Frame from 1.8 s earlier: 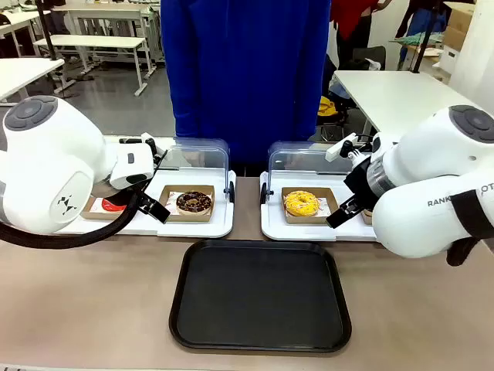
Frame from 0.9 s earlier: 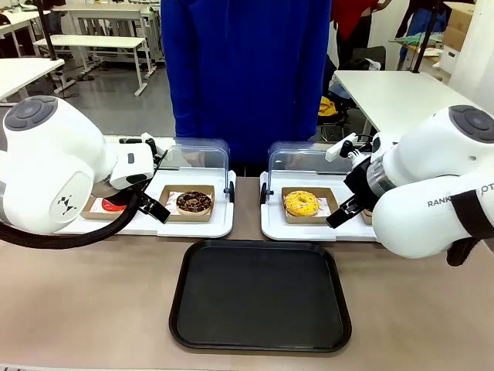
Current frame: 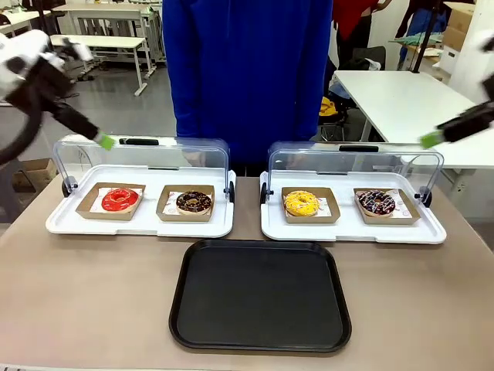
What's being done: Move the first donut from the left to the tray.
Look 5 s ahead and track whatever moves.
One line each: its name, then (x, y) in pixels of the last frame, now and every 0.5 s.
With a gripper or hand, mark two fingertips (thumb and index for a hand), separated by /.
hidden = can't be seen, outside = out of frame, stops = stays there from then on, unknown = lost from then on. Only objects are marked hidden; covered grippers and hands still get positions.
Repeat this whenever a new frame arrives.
robot's left gripper: (109, 148)/(98, 138) (45, 159)/(55, 144) (35, 158)/(47, 144) stops
robot's right gripper: (440, 136)/(423, 147) outside outside outside stops

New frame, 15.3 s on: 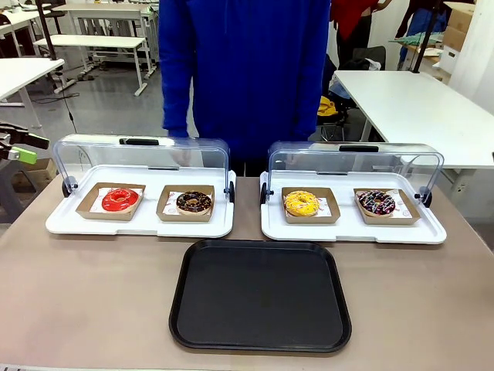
hand on the left: (188, 162)/(182, 167) (135, 130)/(128, 143) (104, 120)/(98, 141) stops
hand on the right: (287, 163)/(290, 169) (284, 163)/(288, 169) (280, 163)/(283, 169) (270, 164)/(273, 170) (274, 162)/(277, 169) (287, 162)/(290, 169) (294, 163)/(297, 169) stops
robot's left gripper: (36, 161)/(48, 146) (36, 161)/(48, 146) (36, 161)/(48, 146) (36, 161)/(48, 146) (36, 161)/(48, 146) (31, 152)/(46, 134) (50, 177)/(66, 152) (71, 207)/(83, 179) (79, 216)/(91, 189) (82, 219)/(94, 192) (81, 221)/(93, 195)

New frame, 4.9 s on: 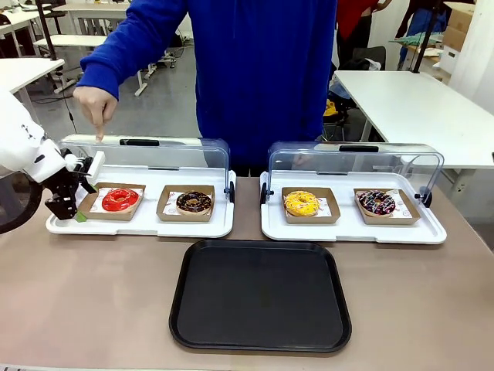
red donut in cardboard box: (112, 201) (112, 201) (112, 201) (113, 201) (114, 201) (114, 199) (118, 189) (133, 177) (163, 194) (182, 199) (191, 202)
hand on the left: (107, 120)/(100, 140) (107, 120)/(100, 140) (107, 120)/(100, 140) (107, 120)/(100, 140) (107, 120)/(100, 140) (150, 135)/(143, 143) (207, 163)/(202, 168) stops
robot's left gripper: (81, 220)/(93, 193) (83, 226)/(96, 200) (87, 218)/(90, 211) (87, 219)/(90, 214) (88, 219)/(89, 218) (88, 218)/(89, 217) (89, 202)/(89, 202) (103, 196)/(103, 195) (137, 215)/(137, 215) (150, 219)/(150, 219) (163, 224)/(163, 223)

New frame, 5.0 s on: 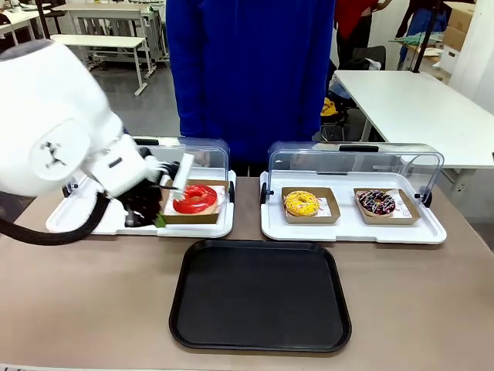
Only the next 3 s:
red donut in cardboard box: (191, 202) (232, 231) (272, 261) (265, 270) (263, 281) stops
robot's left gripper: (163, 224)/(163, 223) (221, 270)/(221, 269) (241, 293)/(241, 292) (234, 301)/(234, 300) (235, 312)/(235, 311) (233, 331)/(237, 290) (227, 322)/(228, 290)

